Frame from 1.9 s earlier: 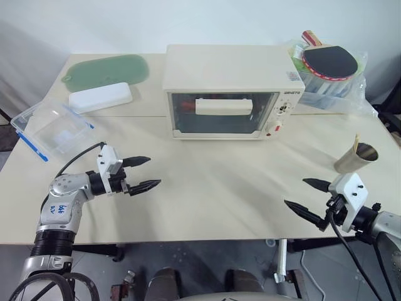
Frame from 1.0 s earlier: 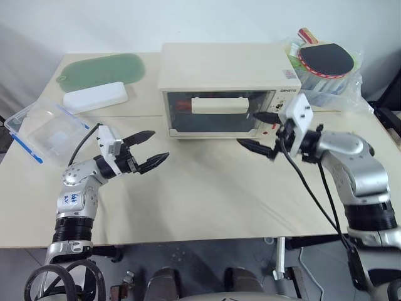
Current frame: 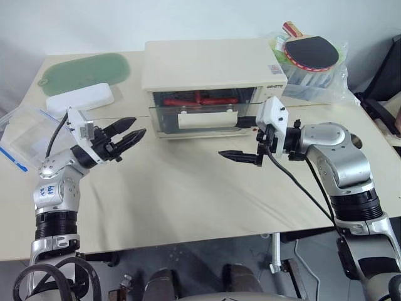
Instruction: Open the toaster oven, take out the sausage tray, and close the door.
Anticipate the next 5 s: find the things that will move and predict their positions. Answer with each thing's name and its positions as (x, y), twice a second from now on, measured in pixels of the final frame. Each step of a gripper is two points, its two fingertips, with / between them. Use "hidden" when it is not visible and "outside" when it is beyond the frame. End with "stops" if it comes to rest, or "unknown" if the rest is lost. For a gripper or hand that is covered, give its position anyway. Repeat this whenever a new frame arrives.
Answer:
glass toaster oven door with white handle: (205, 121) (205, 129) (209, 136) (212, 142) (215, 153) (211, 158) (200, 159) stops
metal tray with sausages: (200, 99) (200, 99) (205, 99) (207, 98) (210, 98) (205, 98) (195, 98) stops
left gripper: (137, 119)/(147, 129) (152, 117)/(155, 121) (167, 126)/(168, 129) (174, 132)/(176, 136) (178, 147)/(178, 150) (178, 153)/(178, 156) (169, 142)/(171, 146) (155, 138)/(165, 146) (141, 134)/(159, 146) (136, 133)/(157, 146) (137, 131)/(158, 145)
right gripper: (229, 122)/(218, 152) (229, 133)/(216, 164) (234, 145)/(223, 174) (265, 172)/(258, 198) (274, 157)/(265, 186) (224, 127)/(212, 148) (204, 103)/(203, 119) (203, 101)/(202, 117) (202, 99)/(202, 114) (201, 102)/(202, 114) (203, 104)/(203, 112)

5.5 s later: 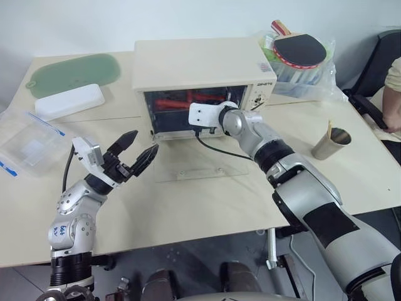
glass toaster oven door with white handle: (199, 159) (198, 160) (197, 160) (196, 160) (195, 160) (196, 160) (200, 159) (205, 159) stops
metal tray with sausages: (192, 98) (191, 99) (190, 106) (190, 116) (192, 125) (193, 131) (194, 141) (190, 155) (189, 159) (190, 160) (192, 162)
left gripper: (138, 130)/(159, 144) (139, 131)/(159, 144) (139, 132)/(159, 145) (130, 133)/(149, 148) (121, 140)/(139, 157) (118, 141)/(135, 159) (128, 140)/(140, 156) (145, 144)/(144, 151) (163, 160)/(157, 164) (159, 161)/(157, 165) (162, 163)/(160, 166)
right gripper: (204, 105)/(204, 110) (204, 108)/(204, 111) (204, 114)/(204, 118) (205, 125)/(206, 129) (206, 135)/(207, 139) (207, 145)/(207, 149) (208, 155)/(209, 159) (208, 168)/(209, 172) (208, 172)/(209, 176) stops

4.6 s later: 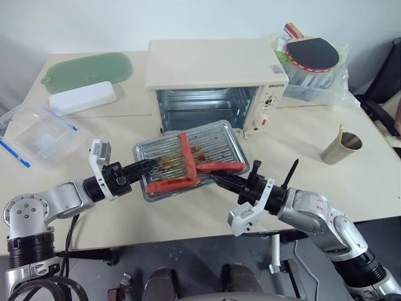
glass toaster oven door with white handle: (208, 159) (208, 159) (208, 159) (210, 158) (212, 158) (211, 157) (213, 155) (212, 143) (210, 121) (211, 111) (213, 111)
metal tray with sausages: (190, 161) (192, 162) (196, 171) (171, 173) (146, 176) (122, 178) (101, 178) (99, 181) (114, 188) (147, 190) (197, 182)
left gripper: (159, 162)/(157, 165) (163, 164)/(161, 167) (168, 170)/(166, 173) (147, 178)/(146, 182) (126, 186)/(127, 190) (104, 194)/(106, 197) (84, 196)/(86, 200) (82, 200)/(84, 203) (95, 204)/(96, 207) (126, 197)/(126, 201) (170, 180)/(168, 183)
right gripper: (209, 173)/(211, 177) (211, 172)/(212, 176) (210, 172)/(214, 203) (234, 171)/(236, 196) (258, 171)/(258, 190) (266, 170)/(265, 179) (254, 169)/(254, 173) (249, 156)/(249, 158) (249, 131)/(249, 133) (246, 139)/(246, 142) (247, 159)/(247, 162)

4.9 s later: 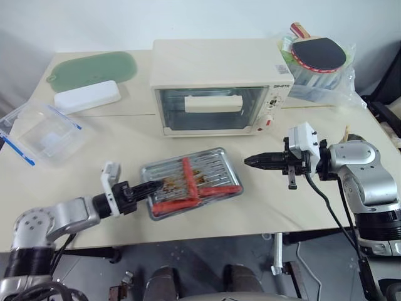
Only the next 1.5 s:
glass toaster oven door with white handle: (211, 111) (221, 112) (219, 111) (217, 110)
metal tray with sausages: (192, 183) (219, 179) stops
left gripper: (164, 182)/(162, 186) (194, 172)/(192, 175) (168, 162)/(170, 172) (142, 151)/(149, 170)
right gripper: (244, 160)/(244, 162) (258, 157)/(258, 160) (269, 160)/(268, 171) (279, 163)/(278, 182)

